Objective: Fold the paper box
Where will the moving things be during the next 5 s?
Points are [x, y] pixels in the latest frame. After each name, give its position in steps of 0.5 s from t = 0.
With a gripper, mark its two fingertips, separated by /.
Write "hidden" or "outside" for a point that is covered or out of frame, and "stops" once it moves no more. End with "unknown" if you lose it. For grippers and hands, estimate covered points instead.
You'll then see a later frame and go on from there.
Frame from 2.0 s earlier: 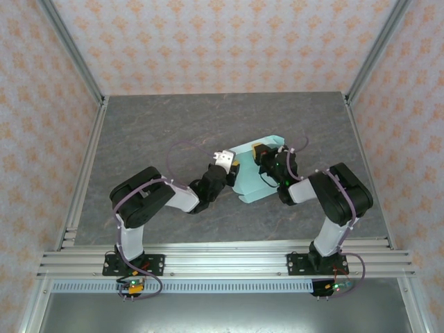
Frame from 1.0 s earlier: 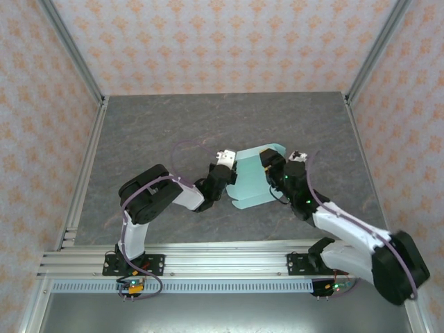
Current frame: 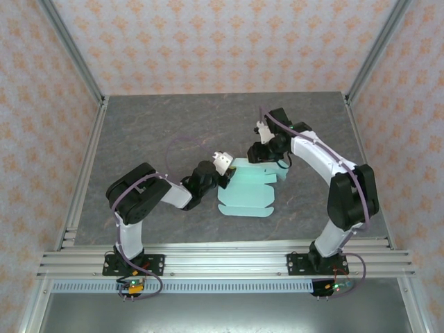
mint green paper box: [250, 187] [250, 188] [249, 190] [246, 192] [243, 193] [240, 193] [237, 193] [238, 189] [238, 185] [230, 183] [220, 181]
robot's left gripper: [230, 162]/[234, 165] [231, 163]/[235, 166] [231, 165]/[235, 168] [224, 166]/[230, 171] [224, 169]/[228, 171] [226, 167]/[227, 168] [223, 165]/[225, 166] [223, 164]/[225, 164] [222, 163]/[223, 164] [206, 162]/[207, 163] [203, 161]/[204, 161]
robot's right gripper: [250, 160]/[259, 160] [247, 161]/[257, 159] [243, 164]/[253, 161] [243, 165]/[249, 164] [242, 166]/[249, 166] [240, 166]/[248, 167] [237, 165]/[244, 168] [237, 165]/[244, 168] [238, 160]/[249, 163] [274, 162]/[288, 162] [255, 174]/[262, 167]

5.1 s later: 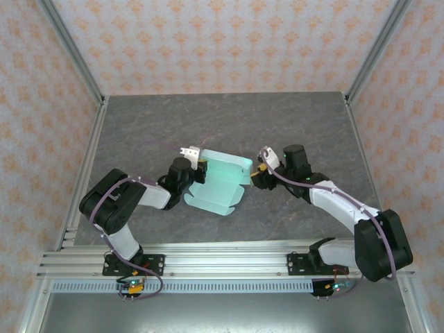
mint green paper box: [219, 181] [215, 182] [219, 181] [218, 183] [218, 185] [216, 189] [209, 190] [207, 189] [206, 190] [208, 188] [212, 184]
robot's left gripper: [204, 161]/[205, 161] [204, 161]/[205, 161] [207, 162]/[207, 162] [207, 162]/[208, 163] [211, 161]/[212, 162] [211, 164]/[212, 164] [201, 163]/[202, 163] [195, 164]/[196, 164] stops
robot's right gripper: [251, 176]/[258, 169] [246, 179]/[248, 175] [240, 182]/[242, 178] [260, 162]/[268, 155] [251, 176]/[255, 169] [249, 183]/[253, 174] [248, 186]/[252, 177] [249, 183]/[254, 174] [241, 180]/[245, 175] [238, 176]/[244, 170] [250, 162]/[258, 154]

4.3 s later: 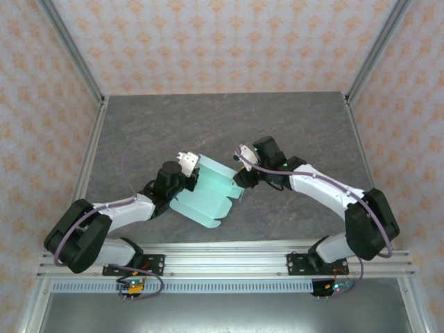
mint green paper box: [206, 190] [210, 186] [214, 181] [214, 180] [213, 180] [216, 177] [221, 172] [223, 170] [224, 176] [224, 176] [229, 176]
robot's left gripper: [196, 165]/[197, 166] [198, 166]/[199, 166] [199, 158]/[200, 159] [202, 159]/[203, 159] [200, 161]/[201, 161] [198, 162]/[199, 162] [201, 160]/[202, 160] [205, 161]/[206, 161] [202, 166]/[203, 166] stops
robot's right gripper: [235, 178]/[240, 173] [241, 175]/[247, 168] [255, 168]/[262, 157] [243, 176]/[245, 169] [236, 172]/[242, 165] [232, 159]/[240, 156] [238, 148]/[243, 147] [243, 145]/[250, 145] [229, 153]/[246, 148] [235, 161]/[247, 155] [239, 152]/[245, 150]

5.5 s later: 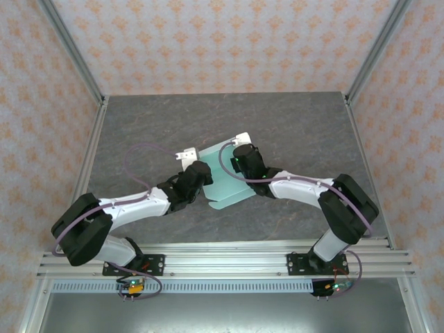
mint green paper box: [229, 173] [230, 175] [228, 176] [228, 176] [224, 181] [222, 187] [220, 193] [219, 198] [226, 202] stops
robot's left gripper: [203, 166]/[203, 165] [203, 166]/[203, 166] [203, 167]/[204, 167] [203, 167]/[204, 167] [201, 166]/[202, 166] [206, 163]/[207, 164] [208, 165]/[209, 165] [214, 171]/[215, 171] [225, 176]/[226, 176] [226, 175]/[229, 178] [218, 177]/[223, 184]
robot's right gripper: [242, 149]/[243, 149] [239, 151]/[247, 148] [238, 153]/[250, 148] [238, 157]/[248, 152] [248, 157]/[265, 145] [243, 190]/[251, 173] [245, 189]/[253, 175] [245, 182]/[256, 170] [240, 189]/[249, 181] stops

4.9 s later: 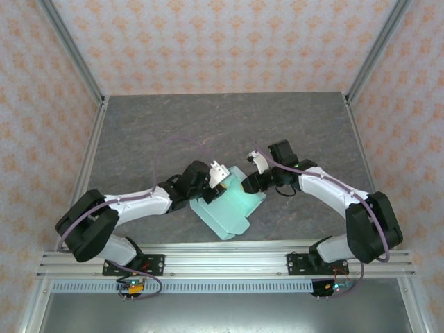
mint green paper box: [228, 203] [226, 199] [224, 197] [222, 197] [221, 200] [221, 202] [220, 203] [217, 200] [216, 187] [216, 177] [211, 175]
robot's left gripper: [219, 178]/[224, 186] [220, 175]/[224, 181] [221, 175]/[221, 175] [219, 174]/[220, 176] [220, 173]/[221, 174] [222, 169]/[227, 173] [225, 170]/[226, 171] [216, 163]/[226, 172] [182, 142]/[208, 145] [176, 174]/[196, 171] [191, 172]/[191, 173]
robot's right gripper: [242, 187]/[248, 183] [240, 182]/[246, 179] [237, 180]/[244, 178] [235, 180]/[242, 179] [235, 180]/[242, 178] [233, 186]/[240, 183] [232, 186]/[239, 183] [232, 186]/[238, 184] [236, 178]/[243, 178] [236, 170]/[243, 172] [231, 170]/[241, 173]

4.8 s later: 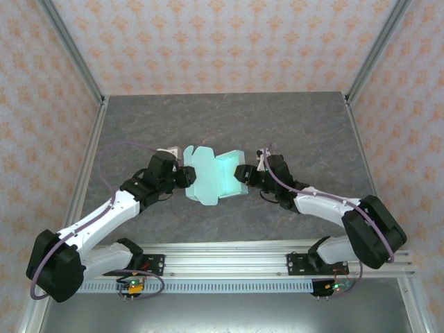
mint green paper box: [214, 176] [206, 174] [205, 171] [209, 172] [217, 176] [218, 177] [219, 178] [217, 177] [216, 176] [213, 178] [212, 181]
robot's left gripper: [186, 173]/[193, 172] [186, 168]/[186, 168] [187, 166]/[187, 166] [193, 167]/[193, 168] [198, 170]/[198, 170] [199, 170]/[199, 170] [199, 171]/[199, 171] [198, 170]/[198, 170] [197, 169]/[197, 169] [197, 169]/[197, 169] [204, 167]/[204, 167]
robot's right gripper: [235, 170]/[242, 172] [230, 162]/[247, 165] [226, 158]/[242, 159] [223, 166]/[236, 167] [226, 165]/[238, 167] [228, 164]/[237, 167] [229, 166]/[235, 167] [236, 164]/[245, 167] [239, 165]/[244, 167] [240, 168]/[252, 172] [259, 157]/[273, 162]

